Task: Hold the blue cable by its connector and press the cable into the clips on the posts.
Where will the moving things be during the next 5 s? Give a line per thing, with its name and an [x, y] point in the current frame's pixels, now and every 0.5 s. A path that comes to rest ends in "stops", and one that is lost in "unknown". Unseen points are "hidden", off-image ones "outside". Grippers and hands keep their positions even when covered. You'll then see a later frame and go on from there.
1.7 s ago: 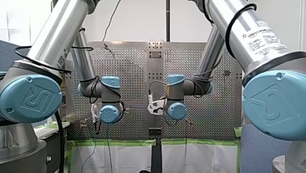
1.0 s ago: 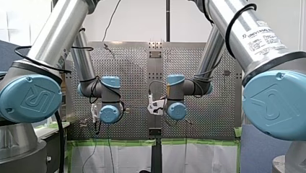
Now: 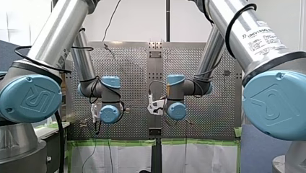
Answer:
blue cable: [109, 140] [109, 140] [109, 140] [109, 140] [109, 140] [105, 143] [104, 144] [106, 139] [109, 131] [112, 122] [112, 115]
robot's left gripper: [120, 105] [120, 105] [120, 105] [120, 105] [120, 105] [119, 116] [119, 116] [116, 109] [117, 96] [117, 79] [115, 60]
robot's right gripper: [163, 103] [163, 103] [163, 103] [163, 103] [163, 103] [154, 108] [147, 116] [145, 101] [148, 83] [153, 67] [155, 55]

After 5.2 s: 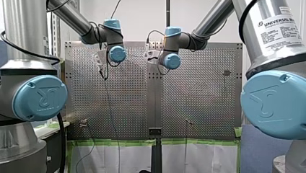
blue cable: [111, 112] [110, 109] [109, 107] [107, 106] [103, 107] [99, 107] [97, 107] [99, 107] [102, 107] stops
robot's left gripper: [114, 53] [110, 47] [108, 47] [106, 46] [102, 46] [97, 47] [96, 48] [94, 47] [95, 49] [95, 50] [96, 47]
robot's right gripper: [154, 56] [152, 50] [148, 50] [144, 45] [142, 44] [137, 42] [134, 43] [136, 43] [138, 46] [143, 45] [147, 44]

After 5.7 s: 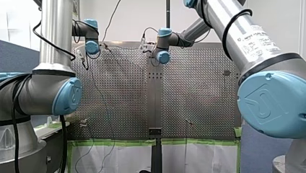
blue cable: [105, 107] [107, 106] [109, 106] stops
robot's left gripper: [96, 47] [95, 50] [97, 52] [96, 52] [98, 50] [101, 46] [103, 44] [103, 44] [104, 44] [105, 44] [112, 44]

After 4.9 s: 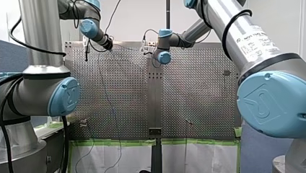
blue cable: [111, 106] [111, 106] [112, 106] [112, 106] [112, 106] [112, 106] [112, 106] [111, 109] [110, 110] [105, 108] [98, 104]
robot's left gripper: [111, 46] [115, 45] [116, 46] [117, 46] [117, 44] [116, 44] [117, 46] [119, 53] [125, 65] [133, 79] [135, 93]
robot's right gripper: [149, 49] [149, 50] [149, 50] [149, 50] [150, 51] [150, 51] [150, 52] [152, 62] [154, 69] [157, 76] [162, 94]

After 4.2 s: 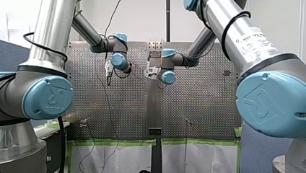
blue cable: [109, 110] [102, 106] [97, 102] [98, 101] [96, 99] [99, 98] [105, 99] [112, 101] [117, 101] [120, 100] [122, 99]
robot's left gripper: [129, 70] [135, 85] [136, 97] [137, 105] [142, 111] [146, 120] [155, 130] [166, 137] [171, 132] [174, 136] [178, 128]
robot's right gripper: [155, 72] [159, 82] [164, 103] [171, 123] [181, 135] [186, 135] [192, 135] [199, 130] [205, 127] [207, 131] [211, 130]

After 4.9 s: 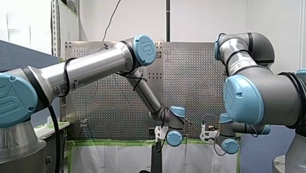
blue cable: [121, 99] [123, 98] [124, 97] [125, 97] [127, 96] [127, 96] [127, 95] stops
robot's left gripper: [177, 129] [179, 131] [180, 128] [180, 126] [180, 128] [181, 125] [179, 124] [178, 124] [178, 118] [175, 115] [175, 116]
robot's right gripper: [211, 131] [214, 129] [218, 125] [219, 123] [219, 121] [218, 120] [218, 119] [218, 117] [218, 115] [217, 113] [217, 112]

